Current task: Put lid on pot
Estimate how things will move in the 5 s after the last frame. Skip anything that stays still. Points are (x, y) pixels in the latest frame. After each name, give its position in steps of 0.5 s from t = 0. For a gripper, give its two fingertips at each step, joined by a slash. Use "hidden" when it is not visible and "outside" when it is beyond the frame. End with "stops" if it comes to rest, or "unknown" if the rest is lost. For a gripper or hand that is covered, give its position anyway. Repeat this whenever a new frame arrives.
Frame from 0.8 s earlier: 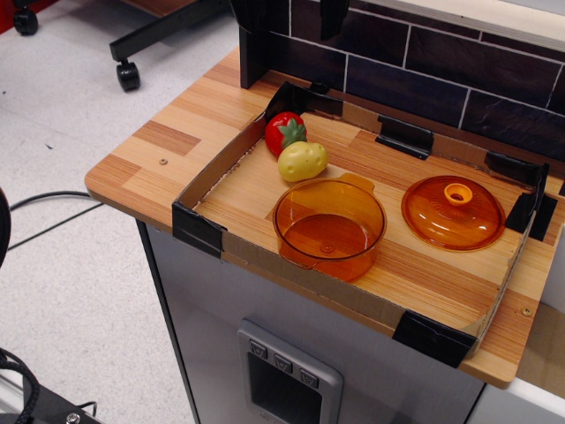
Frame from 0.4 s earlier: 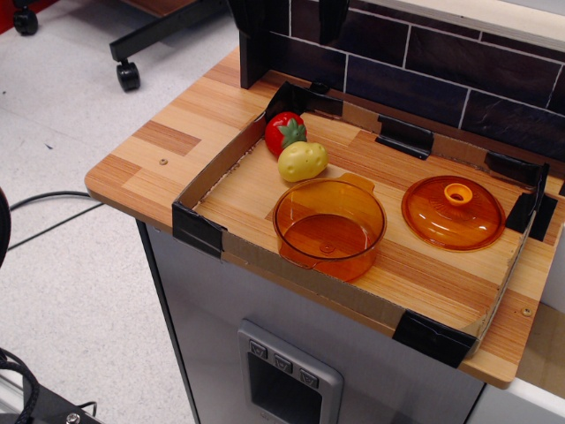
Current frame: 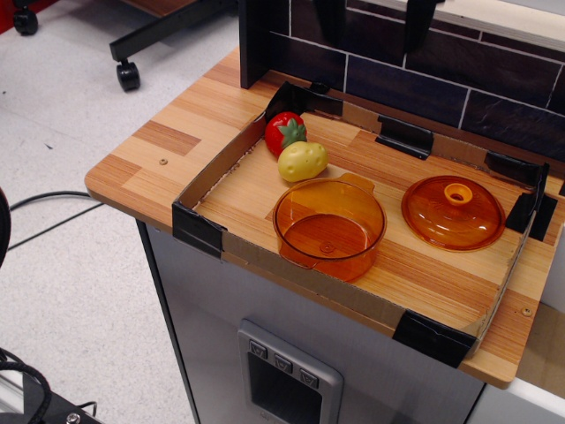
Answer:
transparent orange lid: (454, 212) (454, 212) (454, 212) (454, 212) (454, 212) (454, 212) (458, 205) (467, 185) (447, 153) (377, 162) (340, 175)
black robot gripper: (333, 45)/(412, 53) (375, 111)/(455, 127) (418, 176)/(498, 200) (432, 216)/(506, 234) (430, 209)/(500, 223) (428, 203)/(489, 215) (436, 194)/(485, 204) (449, 172)/(489, 179) (422, 140)/(467, 143) (353, 149)/(393, 155) (317, 163)/(353, 171)

